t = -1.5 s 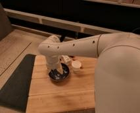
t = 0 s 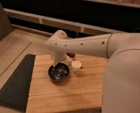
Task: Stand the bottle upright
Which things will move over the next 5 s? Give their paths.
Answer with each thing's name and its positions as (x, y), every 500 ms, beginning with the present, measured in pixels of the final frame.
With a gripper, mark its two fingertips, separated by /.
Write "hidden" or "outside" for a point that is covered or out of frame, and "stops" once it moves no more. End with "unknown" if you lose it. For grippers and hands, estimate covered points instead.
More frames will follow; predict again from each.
robot's right gripper: (54, 66)/(67, 63) (65, 58)/(77, 54) (66, 55)/(78, 50) (71, 48)/(81, 43) (73, 46)/(82, 41) (70, 47)/(79, 43) (64, 48)/(71, 44) (59, 48)/(66, 43) (58, 49)/(65, 44) (56, 51)/(63, 47) (56, 52)/(64, 49)

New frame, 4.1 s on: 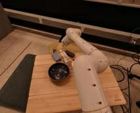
white labeled bottle: (65, 57) (65, 57) (65, 57) (65, 57) (65, 57) (65, 58) (65, 58) (64, 58) (64, 58) (63, 54) (61, 51)
black oblong object: (70, 54) (70, 54) (70, 54) (70, 54) (70, 54) (70, 54) (68, 55) (67, 56) stops
robot's right gripper: (57, 50)/(64, 45) (56, 51)/(63, 47) (56, 53)/(63, 49) (55, 54)/(63, 51) (57, 55)/(64, 51) (57, 56)/(64, 52) (58, 55)/(61, 54) (60, 53)/(60, 53) (59, 52)/(59, 52) (56, 49)/(57, 49) (54, 44)/(54, 44)

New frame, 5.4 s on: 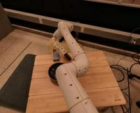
white labeled bottle: (60, 48) (58, 45) (59, 44) (58, 42) (53, 41) (47, 39) (43, 40) (41, 41) (42, 40) (44, 44) (46, 47)
robot's right gripper: (53, 41)/(53, 41) (52, 38)/(52, 38) (52, 38)/(52, 38) (54, 34)/(54, 34) (48, 31)/(48, 30) (43, 30)/(43, 29) (37, 33)/(37, 33) (36, 35)/(36, 34) (40, 34)/(40, 33) (43, 40)/(44, 40) (45, 43)/(45, 43)

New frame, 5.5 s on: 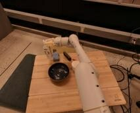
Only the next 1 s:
white labeled bottle: (48, 51) (47, 53) (46, 56)
robot's right gripper: (45, 42)/(45, 42) (43, 43)/(44, 43) (42, 49)/(43, 47)

